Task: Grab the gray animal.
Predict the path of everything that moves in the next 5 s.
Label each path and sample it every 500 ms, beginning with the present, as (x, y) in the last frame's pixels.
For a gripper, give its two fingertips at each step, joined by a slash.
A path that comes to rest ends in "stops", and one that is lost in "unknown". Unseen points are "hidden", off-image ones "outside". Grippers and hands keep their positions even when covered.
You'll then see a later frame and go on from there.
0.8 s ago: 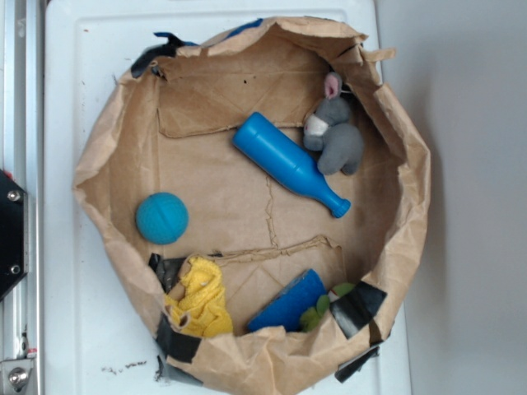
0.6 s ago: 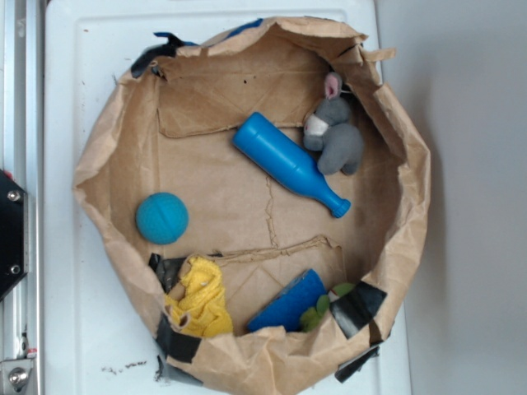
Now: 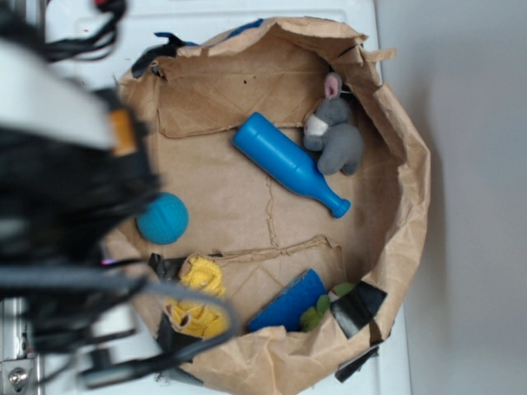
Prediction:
robot's right gripper: (118, 165)/(134, 289) (266, 107)/(284, 212) (296, 106)/(307, 200) (296, 106)/(307, 200) (294, 106)/(322, 187) (289, 111)/(327, 184) (289, 111)/(327, 184) (299, 121)/(336, 194) (304, 148)/(346, 215) (305, 159)/(350, 225) (318, 137)/(362, 202)

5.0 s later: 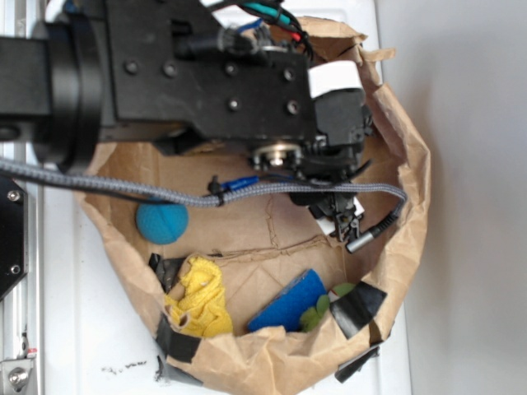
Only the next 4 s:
gray plush rabbit: hidden hidden hidden hidden hidden (329, 133) (318, 128) (310, 128) (272, 155)
robot's right gripper: (318, 137)/(362, 202) (331, 112)/(375, 175) (347, 107)/(392, 167) (350, 104)/(394, 162) (338, 119)/(374, 171) (338, 124)/(368, 166) (323, 128)/(345, 160) (324, 126)/(352, 160) (293, 171)/(316, 211)

